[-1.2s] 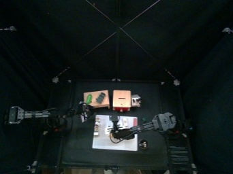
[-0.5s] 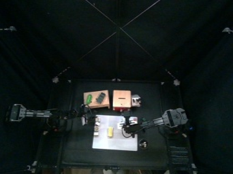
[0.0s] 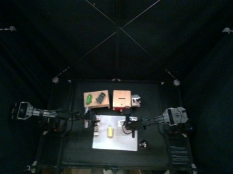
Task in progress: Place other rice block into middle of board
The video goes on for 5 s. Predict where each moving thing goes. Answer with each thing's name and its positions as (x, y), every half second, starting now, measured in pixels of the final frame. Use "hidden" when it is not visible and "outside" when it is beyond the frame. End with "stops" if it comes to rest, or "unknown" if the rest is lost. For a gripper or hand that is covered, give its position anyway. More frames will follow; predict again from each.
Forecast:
white rice block: (125, 122) (125, 122) (125, 122) (124, 122) (123, 124) (121, 126) (119, 128) (119, 129) (118, 130) (118, 131) (117, 131)
robot's right gripper: (125, 122) (126, 121) (126, 121) (126, 120) (124, 126) (123, 128) (121, 128) (121, 129) (123, 128) (124, 129) (122, 129)

